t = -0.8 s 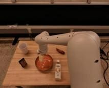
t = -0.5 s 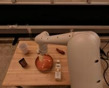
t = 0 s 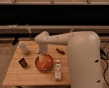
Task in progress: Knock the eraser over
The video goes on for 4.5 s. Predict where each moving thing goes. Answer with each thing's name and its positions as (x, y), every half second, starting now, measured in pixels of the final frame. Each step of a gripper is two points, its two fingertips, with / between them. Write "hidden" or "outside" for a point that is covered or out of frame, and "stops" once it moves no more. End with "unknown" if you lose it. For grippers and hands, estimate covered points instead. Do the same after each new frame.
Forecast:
black eraser: (23, 63) (23, 63) (23, 63) (23, 63) (23, 63) (23, 63) (23, 63) (23, 63) (24, 63) (29, 70)
robot's right gripper: (41, 62)/(46, 54) (41, 62)/(46, 54) (41, 62)/(46, 54) (41, 62)/(46, 54) (37, 61)/(40, 54) (29, 62)/(31, 54) (24, 65)/(24, 57) (21, 68)/(20, 60) (24, 69)/(23, 61) (28, 68)/(27, 60)

